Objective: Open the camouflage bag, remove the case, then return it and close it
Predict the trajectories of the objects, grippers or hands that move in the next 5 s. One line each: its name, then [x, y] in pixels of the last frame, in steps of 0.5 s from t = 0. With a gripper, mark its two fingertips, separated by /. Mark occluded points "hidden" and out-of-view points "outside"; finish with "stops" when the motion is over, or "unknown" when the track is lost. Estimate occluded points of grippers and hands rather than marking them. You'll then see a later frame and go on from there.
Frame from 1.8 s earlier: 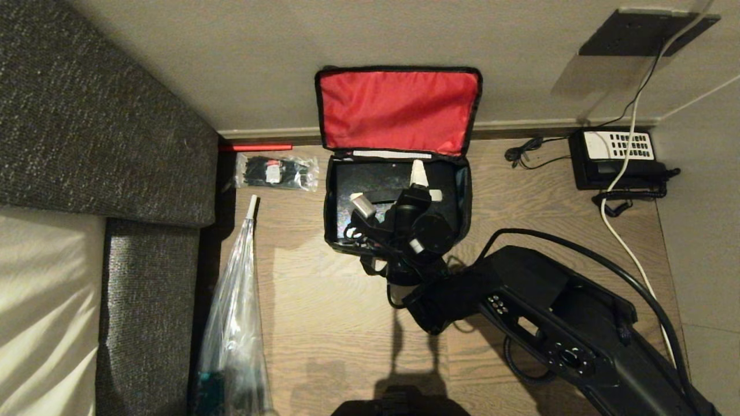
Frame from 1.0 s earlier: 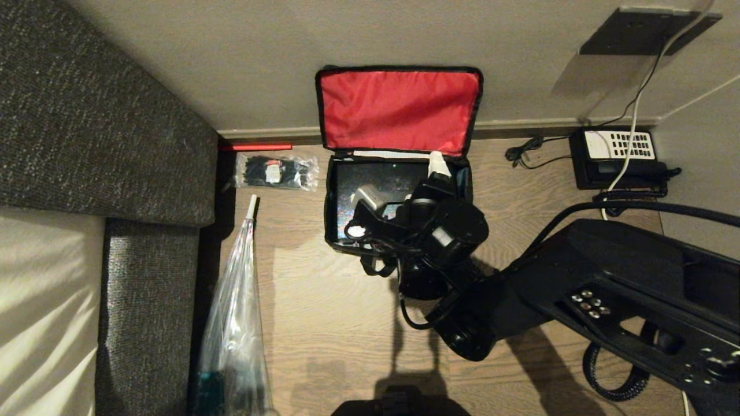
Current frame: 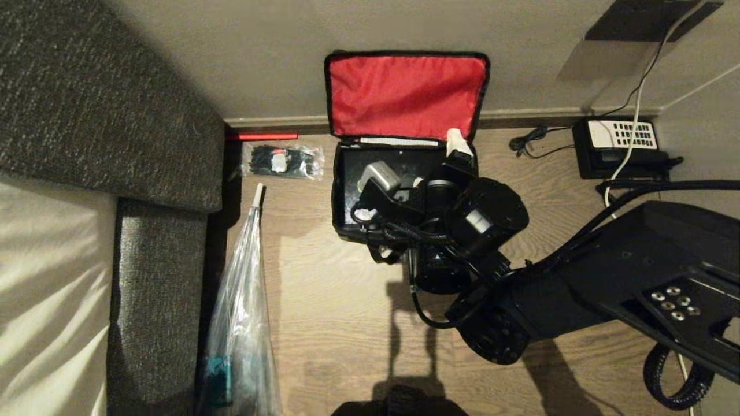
camouflage bag with red-lined lid: [406, 149] [406, 133] stops
black case with handle: [404, 190] [405, 173] stops
robot's right gripper: [418, 179]/[453, 129] [418, 181]/[452, 131] [411, 194]/[440, 146] [392, 191]/[414, 150] [403, 178]/[422, 141] [402, 179]/[419, 144] [402, 173]/[420, 138] [404, 175]/[423, 140] [406, 191]/[423, 155] [406, 188]/[425, 149] [409, 180]/[430, 140]

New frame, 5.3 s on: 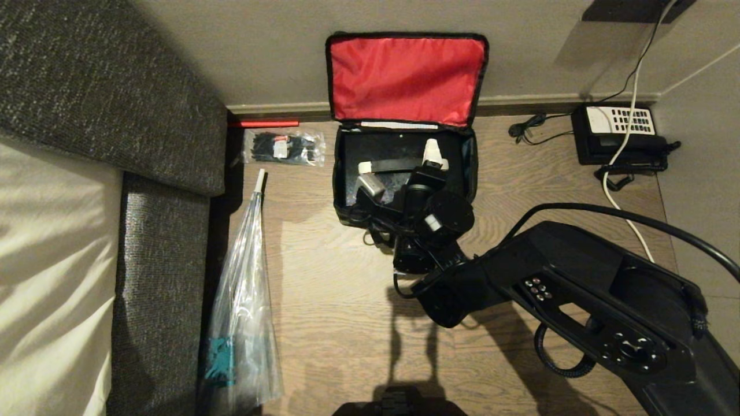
robot's right gripper: [409, 180]/[430, 140] [409, 179]/[430, 139] [409, 179]/[430, 139] [409, 179]/[430, 139] [409, 179]/[430, 138] [409, 177]/[430, 136] [400, 167]/[421, 129] [406, 162]/[423, 127] [409, 161]/[427, 127] [416, 159]/[434, 125] [420, 156]/[429, 139]

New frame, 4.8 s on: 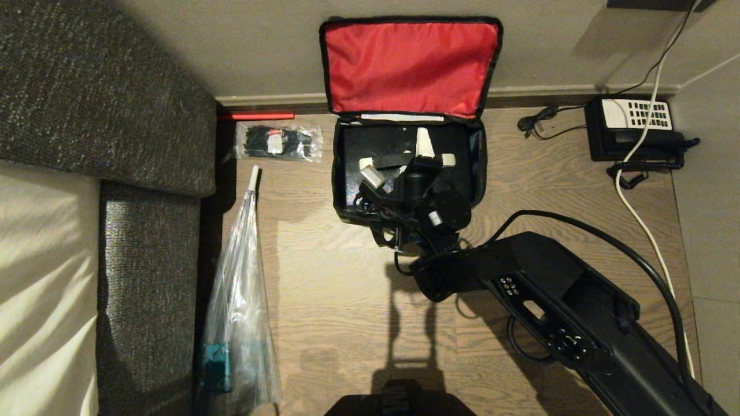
camouflage bag with red-lined lid: [410, 122] [410, 122] [410, 122] [408, 127] [406, 132] [404, 136] [402, 141] stops
black case with handle: [408, 166] [408, 166] [408, 166] [404, 174] [401, 182] [399, 186] [399, 190] stops
robot's right gripper: [418, 157]/[432, 132] [421, 149]/[422, 147] [420, 149]/[421, 147] [418, 142]/[419, 139] [406, 148]/[408, 146] [402, 152]/[404, 149] [401, 167]/[402, 165] [395, 182]/[405, 164] [397, 186]/[412, 158] [409, 173]/[426, 142] [412, 171]/[421, 154]

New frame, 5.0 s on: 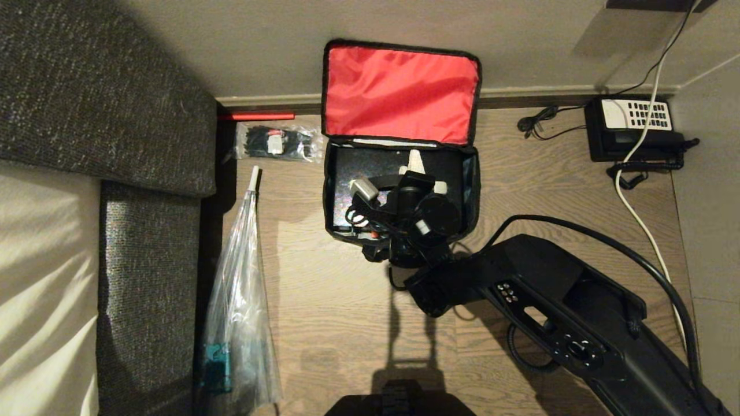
camouflage bag with red-lined lid: [400, 144] [402, 146] [424, 135] [438, 127] [431, 126] [424, 128] [429, 139] [441, 130] stops
black case with handle: [398, 193] [400, 194] [418, 179] [430, 162] [421, 155] [416, 163] [424, 178] [434, 160] [434, 157] [435, 149] [437, 141]
robot's right gripper: [412, 171]/[421, 154] [415, 174]/[416, 170] [419, 163]/[421, 159] [436, 112]/[439, 107] [436, 84]/[440, 78] [419, 123]/[421, 118] [431, 139]/[433, 134] [446, 112]/[449, 107] [446, 106]/[450, 100] [442, 88]/[446, 82] [457, 72]/[462, 64]

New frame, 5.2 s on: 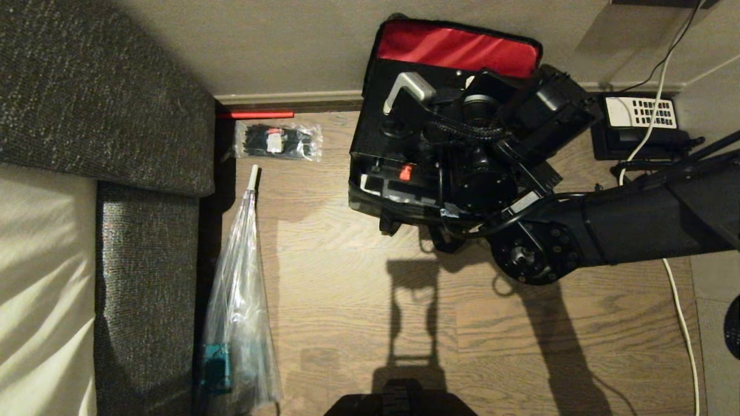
black case with handle: [438, 138] [459, 128] [517, 126] [564, 128] [588, 133] [606, 140] [605, 158] [599, 178] [596, 188] stops
robot's right gripper: [470, 62]/[475, 54] [505, 54]/[512, 45] [576, 58]/[584, 50] [644, 64]/[653, 56] [701, 61]/[711, 54] [730, 78]/[739, 71] [699, 117]/[707, 111] [680, 148]/[686, 143] [645, 179]/[658, 169] [597, 229]/[624, 202] [622, 222]/[644, 203]

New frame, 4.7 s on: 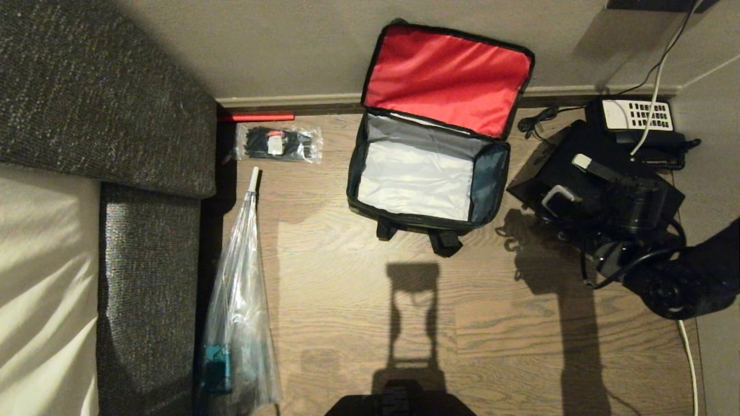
robot's right gripper: [594, 231]/[625, 201] [670, 213]/[671, 212] outside outside outside stops

